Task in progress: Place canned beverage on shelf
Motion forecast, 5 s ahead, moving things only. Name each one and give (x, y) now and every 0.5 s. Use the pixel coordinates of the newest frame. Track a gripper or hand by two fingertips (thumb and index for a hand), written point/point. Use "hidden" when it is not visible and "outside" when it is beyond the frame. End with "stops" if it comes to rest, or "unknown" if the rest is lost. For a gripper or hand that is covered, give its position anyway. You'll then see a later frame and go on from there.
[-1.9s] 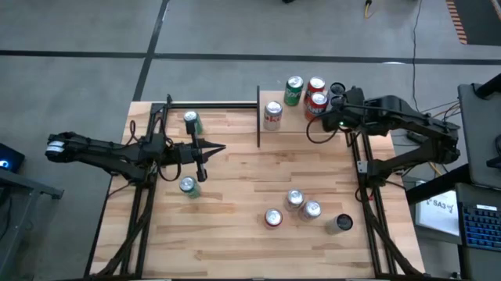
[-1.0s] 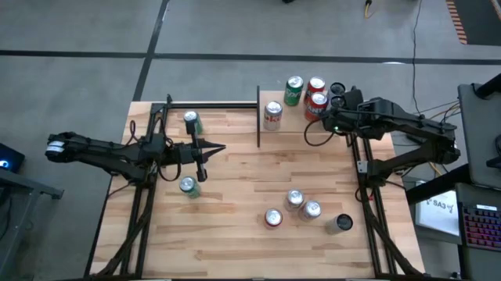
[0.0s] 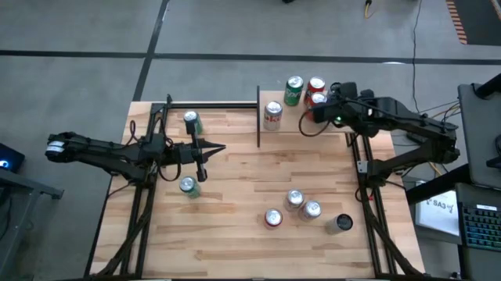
robot's right gripper: (330, 96)/(331, 96) (320, 102)/(320, 101) (325, 104)/(325, 104) (326, 107)/(327, 107) (331, 109)/(331, 109) (328, 109)/(329, 108) (334, 98)/(334, 98) (335, 98)/(335, 98) (334, 99)/(335, 99) (333, 101)/(333, 101) (332, 103)/(332, 103)

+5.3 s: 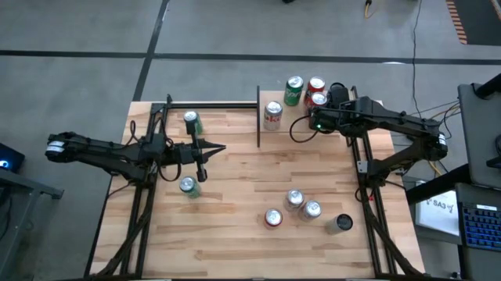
robot's left gripper: (226, 147)/(226, 147) (226, 147)/(226, 147) (226, 147)/(226, 147) (226, 147)/(226, 147) (227, 149)/(227, 149) (227, 150)/(227, 150) (229, 155)/(229, 155) (240, 181)/(240, 181) stops
robot's right gripper: (332, 103)/(332, 103) (333, 101)/(333, 101) (335, 99)/(335, 98) (330, 99)/(331, 99) (310, 145)/(310, 145) (292, 219)/(292, 219) (288, 228)/(288, 227) (289, 203)/(289, 202) (301, 202)/(301, 201) (293, 189)/(293, 189) (289, 198)/(289, 191)

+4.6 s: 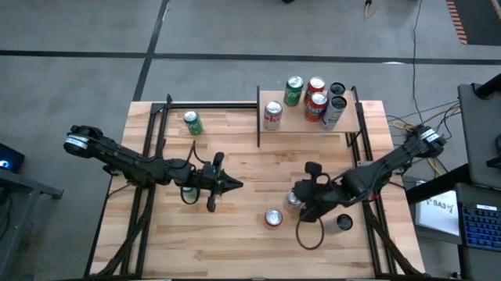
silver Diet Coke can: (294, 201) (294, 201) (294, 201) (292, 196) (290, 190) (287, 183) (258, 170) (252, 166) (251, 166) (250, 167) (246, 168)
robot's left gripper: (243, 185)/(243, 185) (244, 182)/(244, 182) (244, 176)/(244, 176) (244, 175)/(244, 175) (244, 175)/(244, 175) (244, 172)/(244, 179) (249, 165)/(253, 183) (250, 159)/(257, 176) (252, 159)/(257, 174) (249, 159)/(255, 174) (237, 159)/(239, 177)
robot's right gripper: (292, 190)/(292, 190) (289, 200)/(291, 188) (296, 207)/(299, 187) (295, 206)/(298, 186) (290, 198)/(293, 183) (284, 184)/(288, 168) (262, 175)/(265, 159) (255, 171)/(260, 155) (252, 171)/(257, 156) (254, 172)/(259, 152) (258, 178)/(263, 156)

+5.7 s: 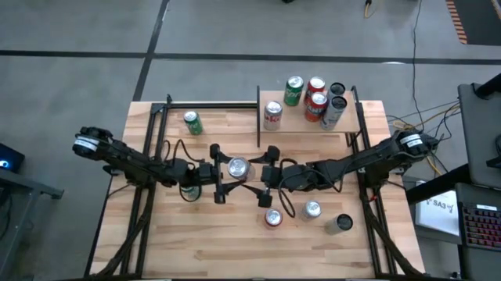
silver Diet Coke can: (241, 169) (243, 168) (245, 167) (245, 165) (244, 154) (248, 127) (259, 90) (264, 75) (265, 77) (267, 80) (268, 83)
robot's left gripper: (244, 161)/(246, 180) (245, 160)/(247, 182) (242, 155)/(245, 179) (247, 155)/(251, 175) (244, 144)/(250, 161) (246, 109)/(253, 128) (260, 71)/(265, 87) (266, 60)/(273, 73) (267, 61)/(273, 73) (268, 65)/(274, 77) (271, 70)/(277, 82)
robot's right gripper: (241, 184)/(246, 162) (240, 180)/(244, 163) (246, 174)/(250, 158) (246, 174)/(250, 158) (248, 174)/(255, 152) (273, 158)/(280, 134) (276, 148)/(284, 126) stops

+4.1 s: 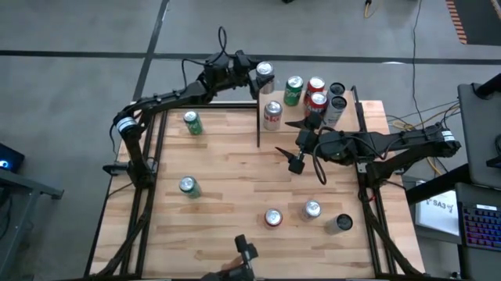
silver Diet Coke can: (265, 78) (267, 81) (268, 84) (268, 86) (268, 86) (269, 87) (270, 89) stops
robot's left gripper: (267, 62)/(273, 74) (269, 65)/(275, 78) (271, 70)/(277, 82) (271, 72)/(277, 84) (271, 72)/(277, 84) (273, 75)/(278, 87) (273, 76)/(278, 88) (273, 76)/(278, 88) (273, 77)/(278, 89) stops

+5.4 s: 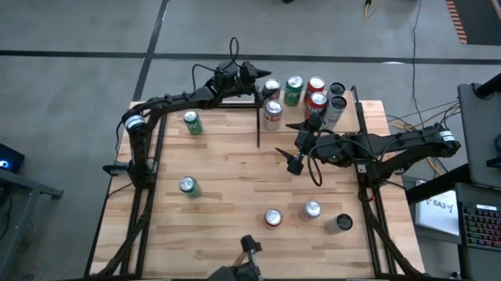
operator's hand: (250, 275)/(244, 254) (237, 278)/(229, 255) (235, 278)/(231, 268) (239, 278)/(237, 272) (243, 277)/(241, 270) (247, 279)/(245, 273) (249, 279)/(246, 274) (251, 278)/(248, 272) (250, 277)/(248, 270) stops
robot's left gripper: (271, 73)/(278, 89) (259, 63)/(266, 80) (261, 89)/(261, 91) (266, 82)/(266, 83) (267, 81)/(267, 81) (270, 81)/(270, 81) (272, 84)/(272, 84) stops

